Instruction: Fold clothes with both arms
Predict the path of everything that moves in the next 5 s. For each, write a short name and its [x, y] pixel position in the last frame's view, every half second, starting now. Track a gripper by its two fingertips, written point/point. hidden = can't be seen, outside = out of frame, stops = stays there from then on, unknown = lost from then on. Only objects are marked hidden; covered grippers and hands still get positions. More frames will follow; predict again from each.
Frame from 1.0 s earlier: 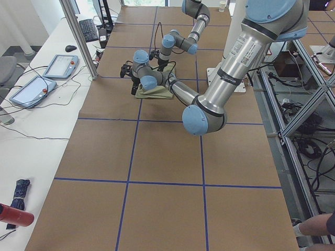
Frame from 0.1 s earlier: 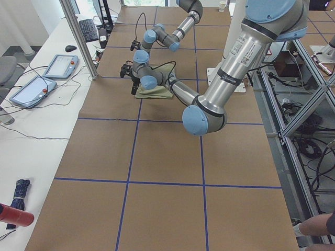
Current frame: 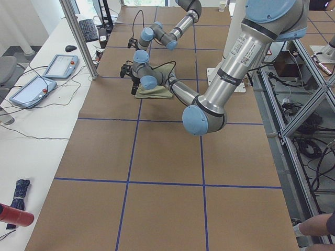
robot's right gripper: [134, 64]/[137, 56] [132, 64]/[136, 57] [138, 71]/[144, 66] [140, 73]/[144, 69] [140, 69]/[140, 69] [137, 66]/[137, 66] [133, 66]/[136, 62] [128, 59]/[133, 52] stops

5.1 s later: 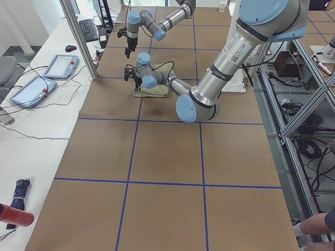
robot's left gripper: [136, 90]/[136, 90] [131, 94]/[131, 93] [130, 97]/[130, 91] [116, 104]/[121, 94] [96, 117]/[106, 107] [95, 139]/[108, 127] [127, 176]/[136, 159] [147, 183]/[153, 164] [147, 182]/[153, 163] [146, 178]/[152, 160] [146, 177]/[152, 159]
robot's right gripper: [128, 58]/[133, 52] [128, 58]/[133, 52] [129, 58]/[133, 52] [128, 48]/[131, 42] [132, 20]/[132, 15] [144, 1]/outside [160, 4]/outside [163, 4]/[162, 0] stops

